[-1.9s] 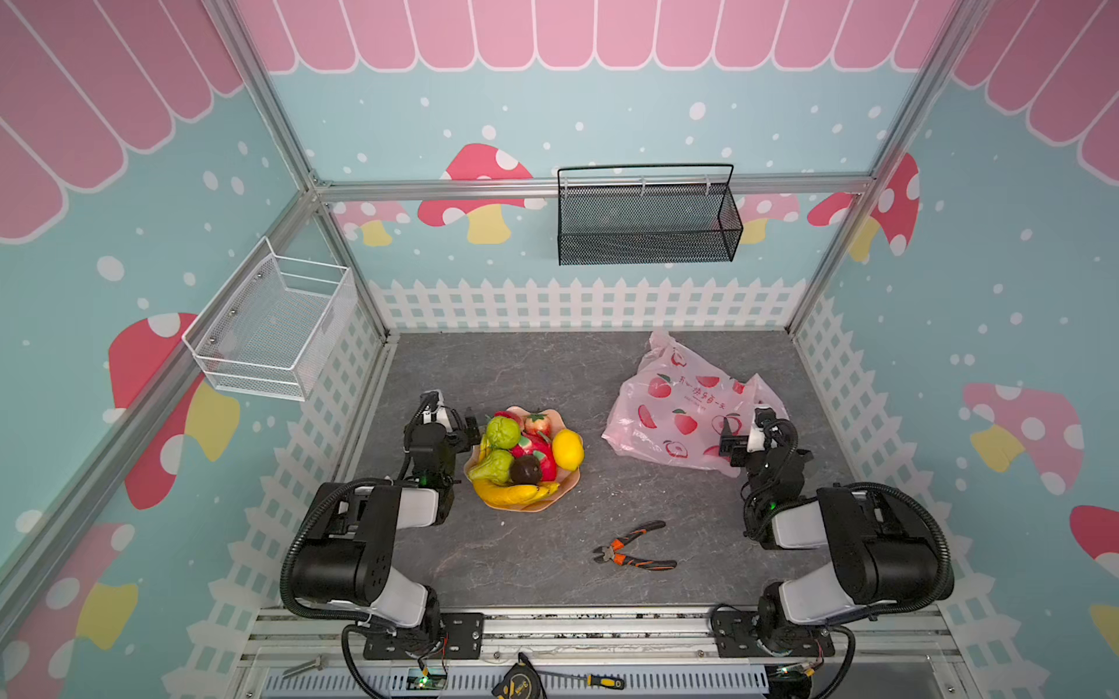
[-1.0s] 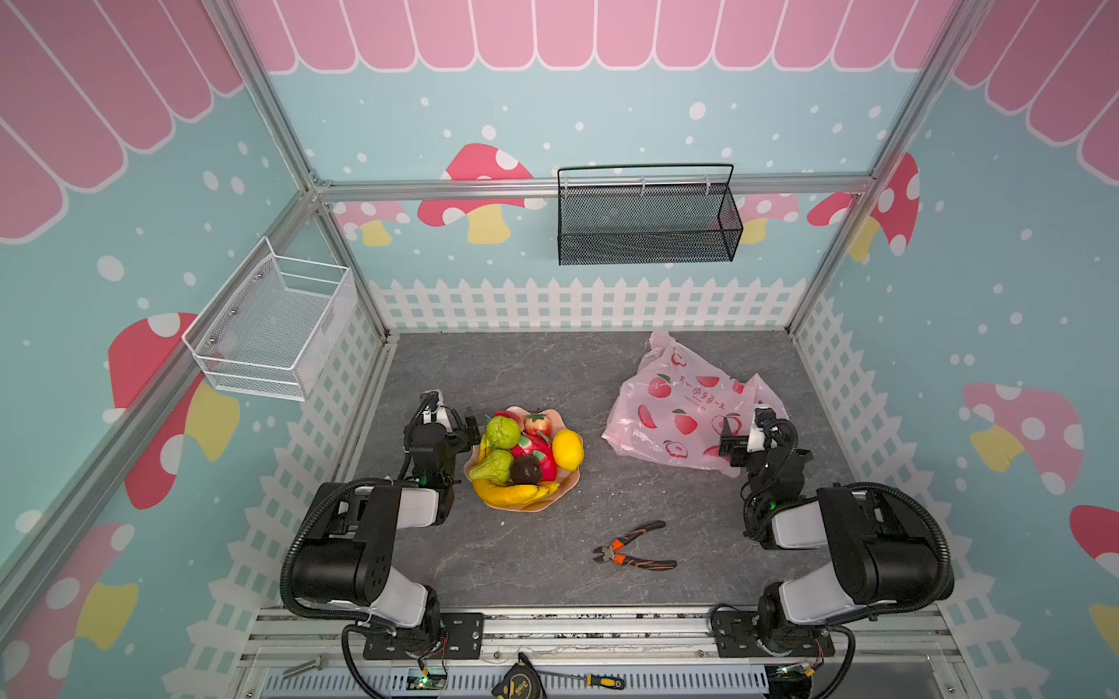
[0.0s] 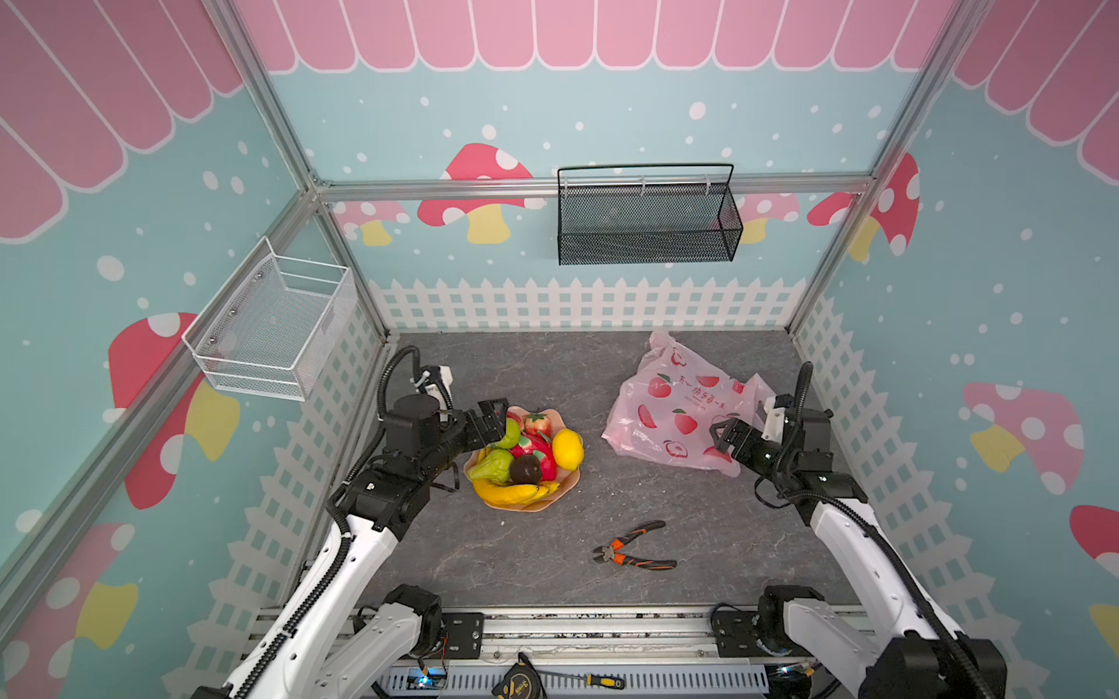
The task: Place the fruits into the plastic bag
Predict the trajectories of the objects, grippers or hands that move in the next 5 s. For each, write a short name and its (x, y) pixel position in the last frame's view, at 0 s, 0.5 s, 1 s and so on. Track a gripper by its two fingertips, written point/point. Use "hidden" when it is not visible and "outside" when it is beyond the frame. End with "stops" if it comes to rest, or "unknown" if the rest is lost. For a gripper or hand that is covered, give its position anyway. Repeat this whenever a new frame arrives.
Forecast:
pink plastic bag: (685, 412) (684, 411) (686, 392) (734, 316) (711, 345) (675, 442) (675, 442) (675, 442) (675, 443) (680, 450) (716, 482)
robot's left gripper: (465, 413)/(505, 403) (503, 433)/(542, 428) (509, 430)/(547, 425) (523, 410)/(561, 405) (521, 402)/(559, 399) (510, 412)/(549, 408) (509, 405)/(550, 404) (498, 409)/(540, 411) stops
robot's right gripper: (717, 424)/(746, 447) (729, 424)/(754, 446) (735, 418)/(736, 418) (800, 306)/(800, 306) (652, 441)/(663, 432) (702, 432)/(743, 432) (635, 375)/(667, 390) (621, 378)/(648, 398) (624, 370)/(646, 395) (632, 397)/(650, 411) (684, 448)/(684, 448)

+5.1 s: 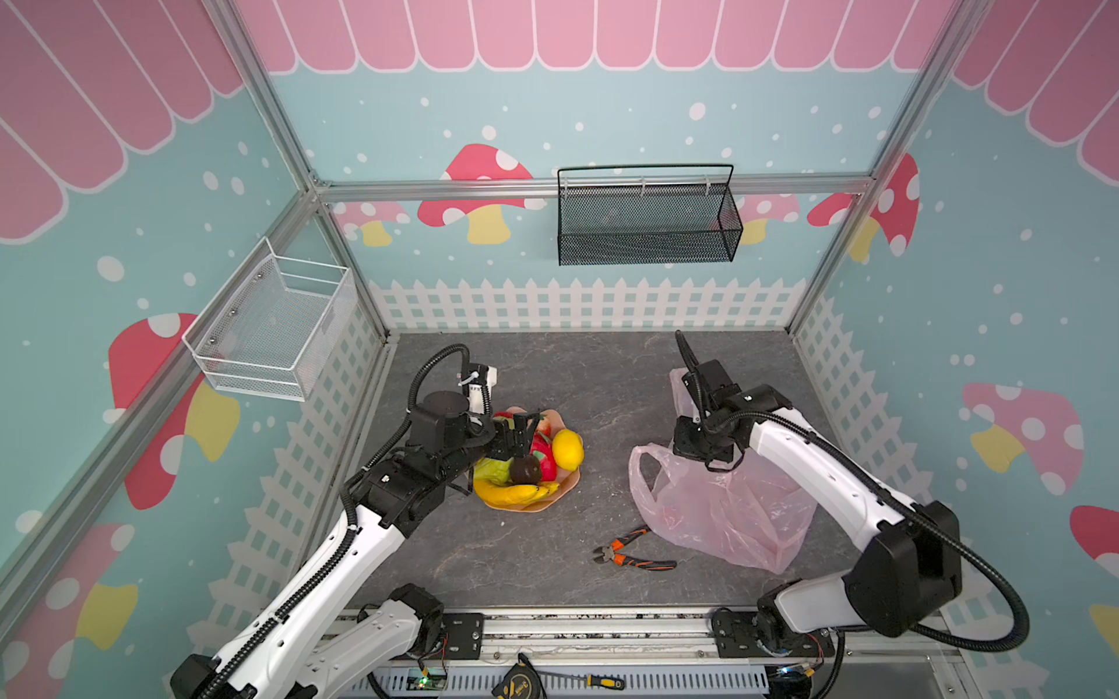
pink plastic bag: (726, 491) (669, 447) (663, 451) (669, 461) (668, 460) (668, 460) (665, 456) (662, 452) (658, 447) (652, 455) (645, 464)
robot's left gripper: (494, 410)/(537, 416) (518, 415)/(555, 413) (528, 422)/(562, 420) (525, 431)/(560, 431) (518, 433)/(555, 433) (514, 434)/(551, 434) (509, 438)/(547, 438) (519, 437)/(556, 434) (557, 438)/(591, 433) (555, 433)/(592, 429) (520, 437)/(563, 439)
robot's right gripper: (686, 449)/(686, 449) (651, 402)/(651, 402) (671, 471)/(676, 470) (656, 444)/(686, 443) (620, 458)/(654, 461) (611, 459)/(642, 462) (645, 479)/(648, 479) (667, 443)/(667, 443) (684, 435)/(684, 435) (679, 454)/(679, 454) (681, 460)/(681, 460)

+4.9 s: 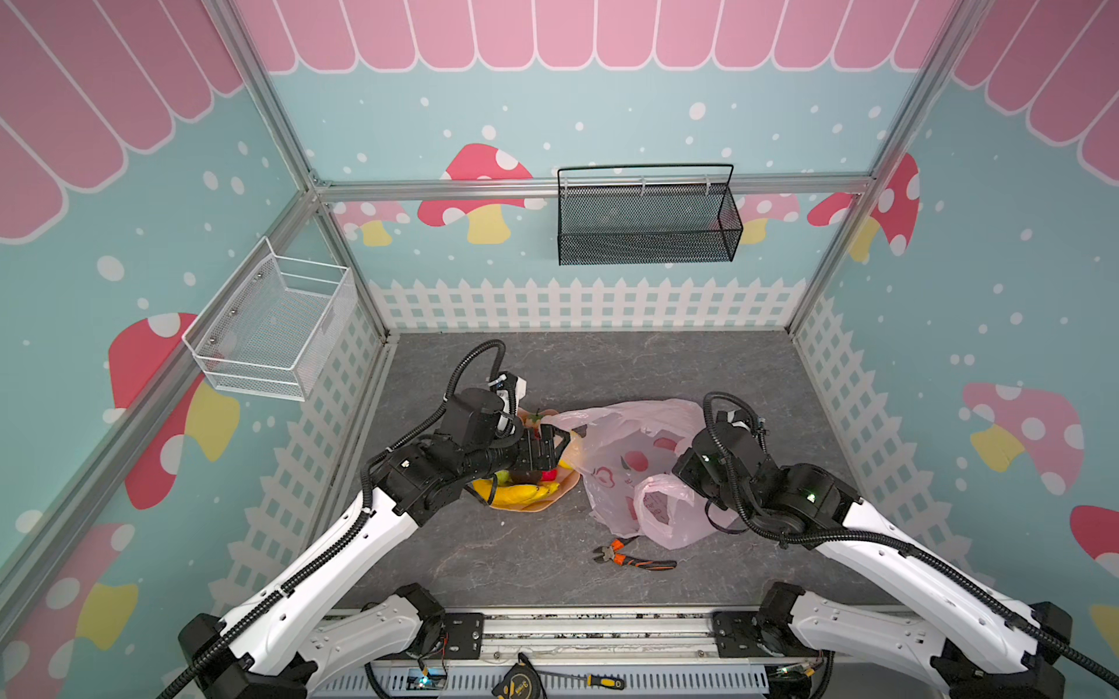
round green fruit: hidden (504, 432) (504, 432) (504, 432) (504, 432) (504, 432) (507, 426) (513, 408) (539, 411) (581, 433) (608, 456)
robot's left gripper: (525, 436)/(567, 437) (503, 438)/(547, 444) (480, 441)/(526, 443) (479, 430)/(523, 433) (486, 425)/(525, 427) (491, 427)/(523, 429) (494, 426)/(521, 427) (497, 394)/(524, 395) (526, 403)/(550, 401) (569, 428)/(590, 425) (602, 456)/(622, 448)

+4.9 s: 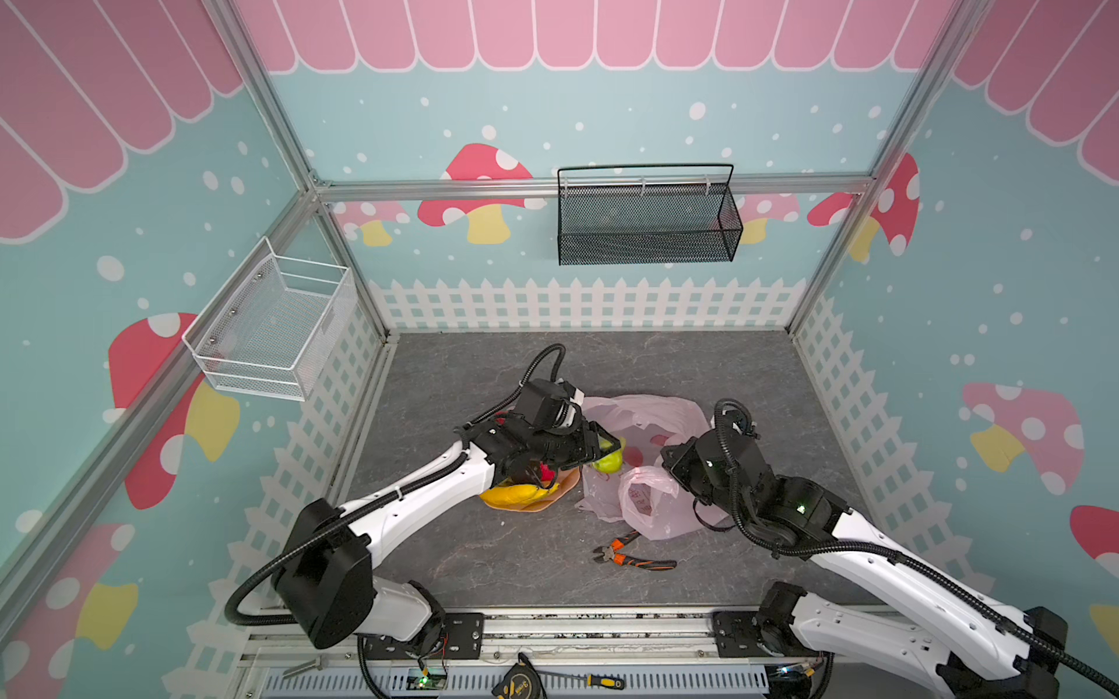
round green fruit: (605, 456) (631, 456) (640, 463) (645, 470) (642, 488) stops
robot's left gripper: (598, 454)/(617, 447) (625, 460)/(643, 450) (640, 460)/(658, 450) (646, 466)/(668, 457) (635, 469)/(672, 456) (617, 445)/(656, 436) (574, 427)/(612, 423) (512, 421)/(554, 415) (504, 429)/(548, 425) (496, 436)/(541, 432) (504, 446)/(548, 453)

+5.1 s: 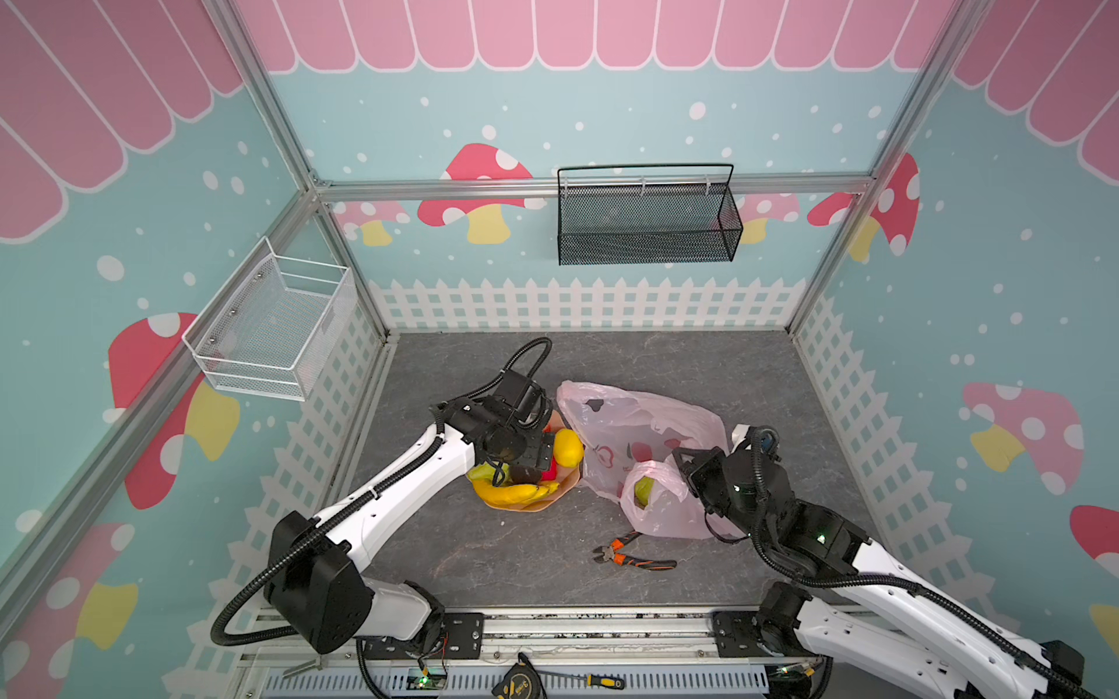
dark purple fruit: (525, 468) (525, 468) (525, 468) (525, 468) (525, 469) (526, 469) (529, 456) (533, 430) (558, 430) (590, 446) (615, 454)
robot's left gripper: (504, 448)/(547, 455) (505, 453)/(543, 460) (505, 452)/(544, 459) (501, 456)/(540, 462) (505, 463)/(542, 470) (513, 463)/(538, 470) (518, 452)/(540, 458) (522, 421)/(544, 423) (546, 427)/(565, 424) (585, 445)/(603, 442) (609, 457)/(627, 452)

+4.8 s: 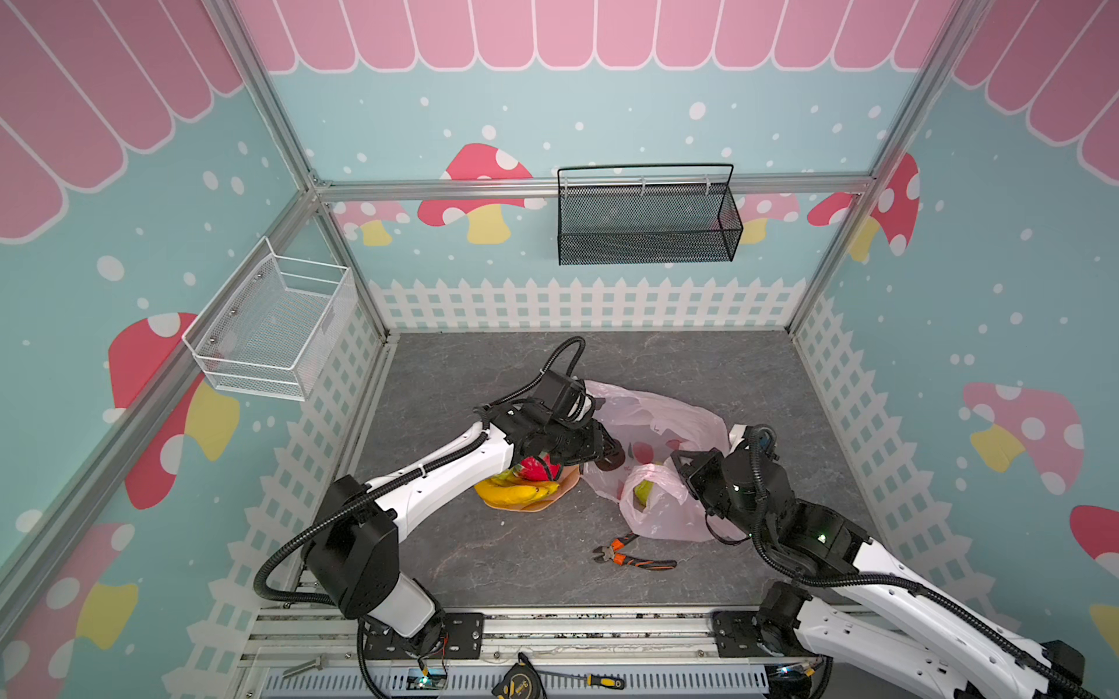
dark purple fruit: (608, 454) (625, 454) (639, 452) (647, 448) stops
robot's left gripper: (598, 454)/(615, 450) (625, 464)/(641, 459) (636, 471)/(658, 463) (634, 472)/(668, 459) (617, 455)/(652, 444) (550, 442)/(592, 433) (481, 448)/(527, 448) (469, 455)/(513, 459) (472, 458)/(514, 463) (477, 462)/(514, 467) (486, 462)/(511, 465)

